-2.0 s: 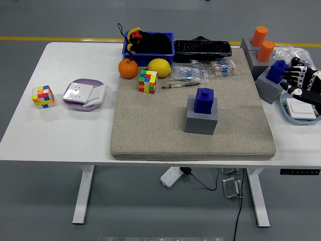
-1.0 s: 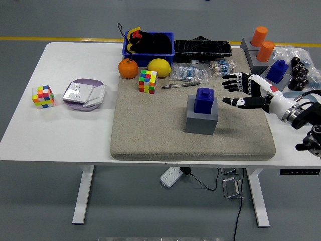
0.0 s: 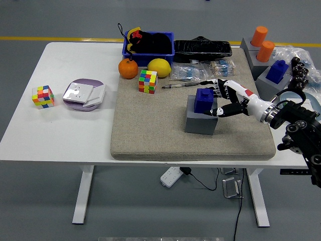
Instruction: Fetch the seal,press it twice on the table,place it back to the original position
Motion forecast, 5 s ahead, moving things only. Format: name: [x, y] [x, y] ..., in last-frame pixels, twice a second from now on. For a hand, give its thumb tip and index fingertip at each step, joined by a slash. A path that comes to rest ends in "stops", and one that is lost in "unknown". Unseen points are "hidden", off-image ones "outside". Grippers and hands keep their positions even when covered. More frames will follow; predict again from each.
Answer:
blue square seal: [204, 101] [204, 101] [203, 101] [203, 101] [205, 94] [228, 91] [242, 104] [240, 114] [240, 113] [234, 93] [216, 88]
right robot hand: [205, 112]/[201, 83] [204, 110]/[201, 81] [204, 109]/[200, 84] [203, 108]/[199, 87] [206, 101]/[202, 80] [227, 97]/[225, 76] [243, 111]/[239, 90] [240, 119]/[238, 100] [239, 119]/[238, 99] [234, 100]/[232, 78] [217, 95]/[213, 73]

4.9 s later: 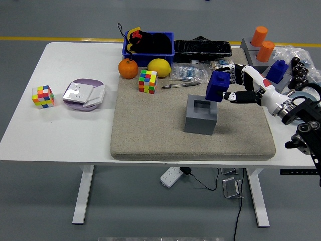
blue square seal: [218, 86] [208, 94] [202, 99] [202, 100] [202, 99] [203, 98] [206, 98] [207, 97] [204, 98] stops
right robot hand: [219, 94]/[215, 71] [209, 100]/[204, 79] [203, 105]/[197, 84] [202, 105]/[197, 85] [203, 105]/[199, 84] [205, 105]/[200, 84] [208, 104]/[203, 83] [209, 103]/[204, 83] [205, 104]/[200, 83] stops

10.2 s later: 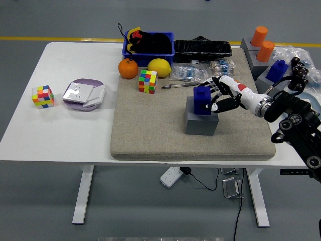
right robot hand: [203, 106]/[198, 86] [202, 107]/[197, 87] [202, 108]/[197, 88] [202, 109]/[197, 89] [203, 111]/[197, 89] [205, 110]/[201, 85] [211, 105]/[211, 74] [245, 95]/[252, 68] [277, 91]/[285, 69] [298, 93]/[302, 76] [300, 96]/[306, 80]

